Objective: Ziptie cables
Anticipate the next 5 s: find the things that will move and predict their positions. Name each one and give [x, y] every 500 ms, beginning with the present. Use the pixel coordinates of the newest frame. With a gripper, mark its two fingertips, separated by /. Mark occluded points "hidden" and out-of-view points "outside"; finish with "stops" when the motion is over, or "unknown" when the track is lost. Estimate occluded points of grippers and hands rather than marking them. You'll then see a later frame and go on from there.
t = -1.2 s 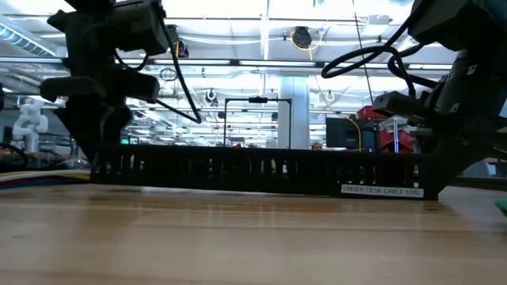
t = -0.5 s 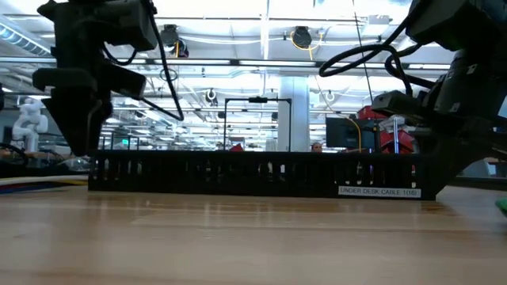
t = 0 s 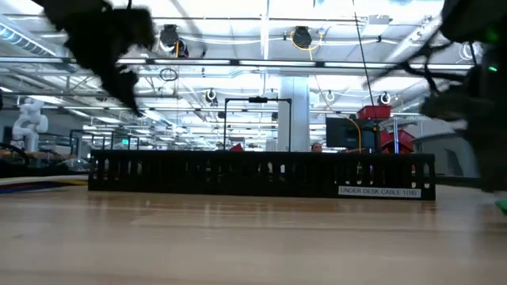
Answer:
robot's left gripper: [130, 122]/[116, 107] outside [211, 1]/outside [211, 37]/[215, 18] [174, 66]/[180, 49] [160, 77]/[155, 56] [154, 89]/[148, 72] [153, 89]/[151, 75] [141, 126]/[139, 118] stops
robot's right gripper: [497, 195]/[497, 195] [348, 37]/[348, 37] outside outside outside outside [378, 5]/[378, 5] [394, 40]/[394, 40] [390, 100]/[390, 100] stops

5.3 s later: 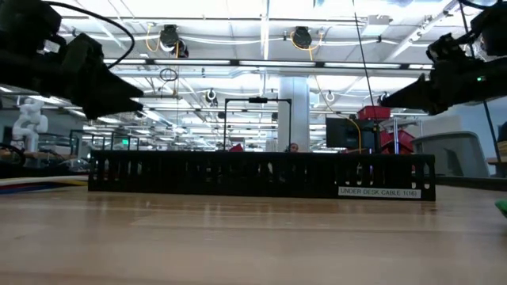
robot's left gripper: [144, 112]/[144, 100] [144, 98]/[143, 84] [144, 96]/[143, 82] [143, 94]/[143, 79] [141, 77]/[129, 69] [140, 77]/[127, 66] stops
robot's right gripper: [381, 104]/[381, 104] [388, 67]/[388, 67] [392, 61]/[392, 61] stops

